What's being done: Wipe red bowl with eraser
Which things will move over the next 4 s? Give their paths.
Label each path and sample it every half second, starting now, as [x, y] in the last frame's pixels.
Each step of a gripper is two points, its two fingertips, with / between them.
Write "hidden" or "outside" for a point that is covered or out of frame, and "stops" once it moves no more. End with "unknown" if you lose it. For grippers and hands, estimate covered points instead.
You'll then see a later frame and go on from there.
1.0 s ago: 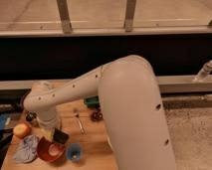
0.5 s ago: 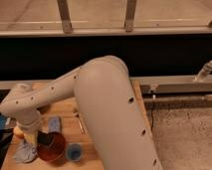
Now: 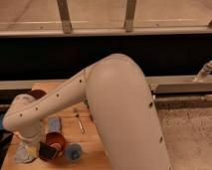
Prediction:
black eraser: [47, 152] [59, 148] [56, 150] [52, 152] [54, 151] [60, 143] [60, 141] [62, 146] [66, 147]
robot's right gripper: [38, 150]/[39, 148] [51, 146]/[52, 145] [50, 137]/[51, 135] [41, 143]/[41, 141] [44, 151]/[45, 150] [54, 139]/[55, 138] [47, 138]/[48, 136] [44, 150]/[45, 148] [57, 144]/[58, 142]

